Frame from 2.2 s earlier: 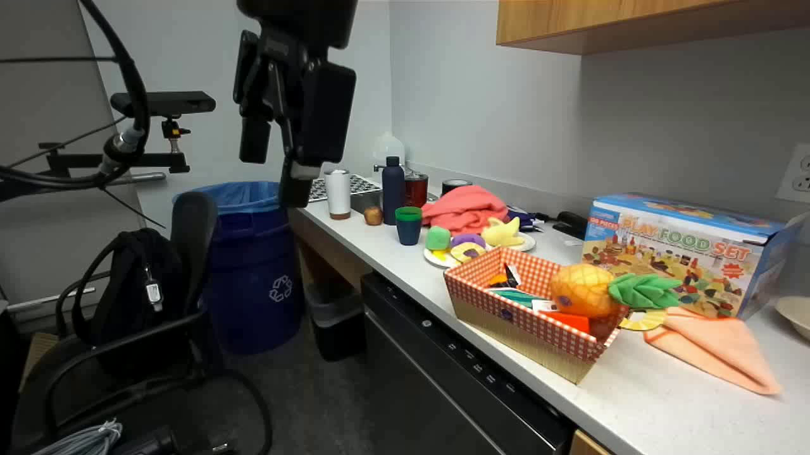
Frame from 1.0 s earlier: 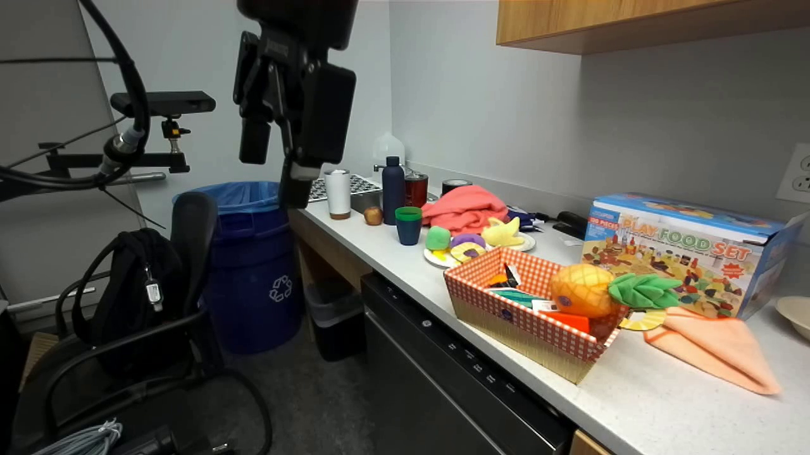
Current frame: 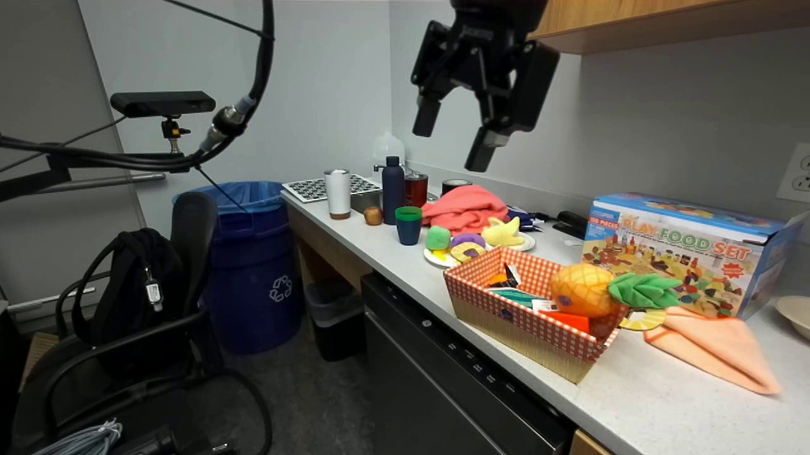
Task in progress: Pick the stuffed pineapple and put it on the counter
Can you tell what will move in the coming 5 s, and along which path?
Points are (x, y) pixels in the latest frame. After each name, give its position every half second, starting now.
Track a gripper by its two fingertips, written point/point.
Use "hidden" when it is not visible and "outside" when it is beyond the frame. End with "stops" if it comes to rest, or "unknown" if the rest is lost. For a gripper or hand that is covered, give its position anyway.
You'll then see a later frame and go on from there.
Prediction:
gripper: (474, 170)/(425, 137) (601, 162)/(533, 138) (653, 139)/(577, 123) (688, 143)/(609, 128) (678, 138)/(606, 124) (664, 148)/(599, 131) (647, 162)/(605, 148) (659, 164)/(596, 145) (633, 224)/(579, 197) (612, 308)/(564, 273) (608, 313)/(566, 282)

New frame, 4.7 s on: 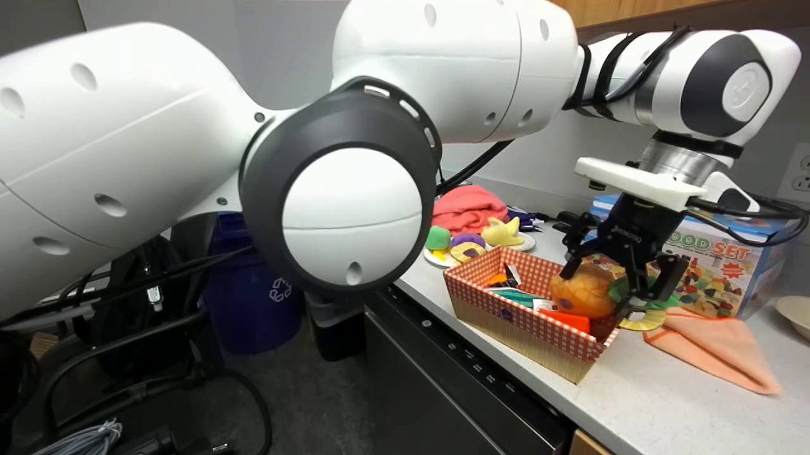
gripper: (612, 316)/(565, 280) (596, 308)/(567, 287) (580, 299)/(579, 298) (581, 299)/(579, 297) (599, 301)/(569, 281) (617, 290)/(566, 260) (626, 261)/(573, 234) (627, 262)/(576, 233) (629, 221)/(577, 196) (624, 226)/(574, 200) (634, 241)/(583, 214)

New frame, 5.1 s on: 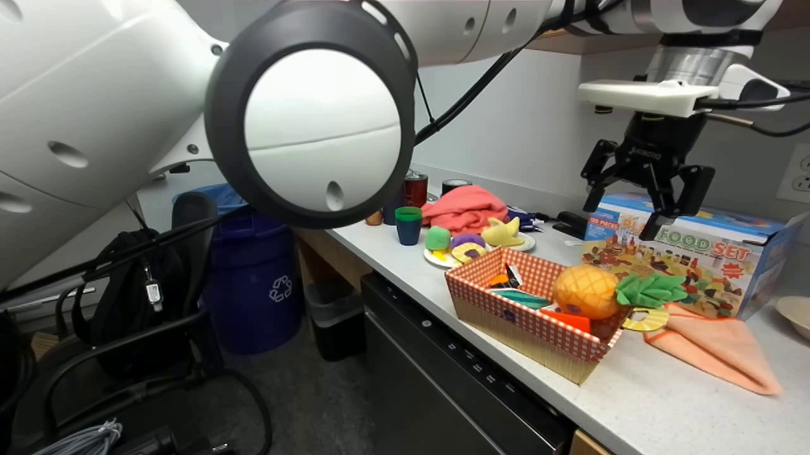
red checkered basket: (537, 310) (537, 310) (537, 310) (537, 310) (537, 310) (537, 310) (537, 310) (537, 310) (538, 309) (552, 307) (565, 304)
gripper: (641, 240)/(589, 214) (685, 217)/(628, 195) (654, 230)/(602, 207) (629, 272)/(582, 245) (616, 299)/(571, 270) (615, 300)/(570, 271) (615, 300)/(570, 271) (611, 300)/(572, 274) (596, 296)/(580, 286) (592, 293)/(585, 289) (610, 289)/(603, 284)

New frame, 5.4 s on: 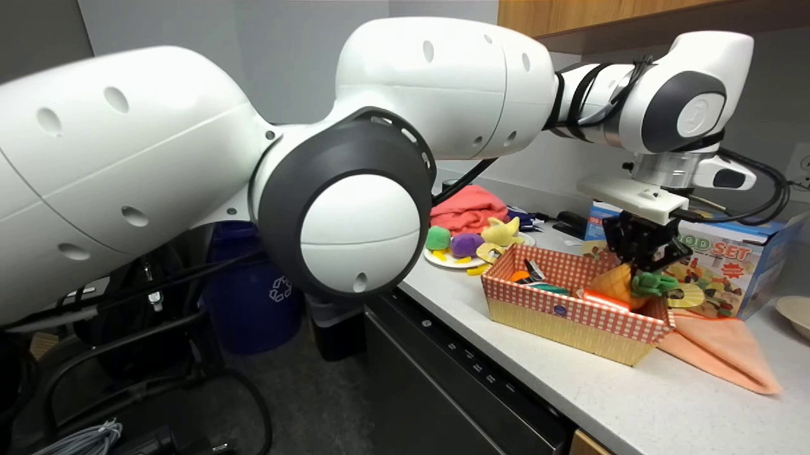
stuffed pineapple: (626, 288) (629, 286) (642, 281) (640, 280) (647, 260) (655, 240) (687, 236) (785, 275) (762, 289) (722, 344) (722, 369)
red checkered basket: (576, 302) (580, 300) (600, 296) stops
gripper: (629, 285)/(622, 280) (630, 284)/(623, 280) (646, 275)/(638, 272) (638, 275)/(630, 272) (614, 193)/(605, 189) (619, 180)/(609, 176) (675, 237)/(661, 231) (801, 274)/(779, 265) (770, 287)/(752, 278) (702, 350)/(688, 340) (700, 361)/(688, 351)

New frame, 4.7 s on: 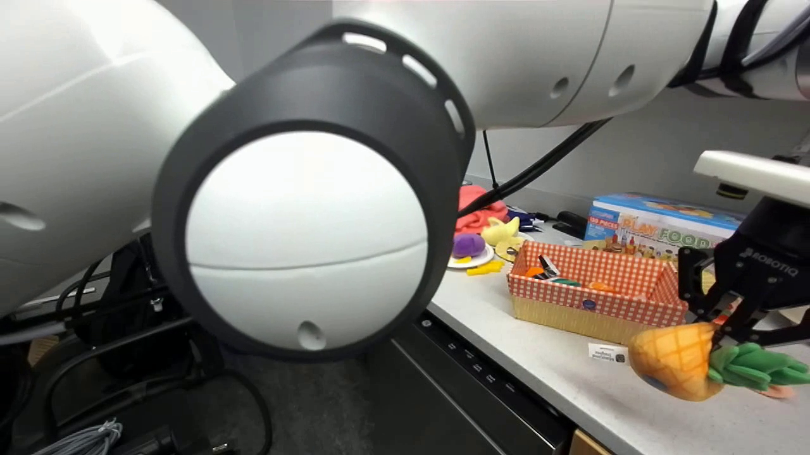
stuffed pineapple: (709, 363) (732, 374) (792, 406) (711, 326) (752, 310) (798, 334) (787, 340) (784, 338) (776, 399) (773, 425) (772, 425)
gripper: (695, 360)/(682, 350) (721, 370)/(709, 358) (790, 407)/(776, 392) (697, 322)/(687, 313) (755, 310)/(742, 302) (794, 334)/(778, 326) (786, 338)/(771, 330) (802, 344)/(747, 313) outside/(731, 294) outside/(731, 294) (786, 319)/(702, 276)

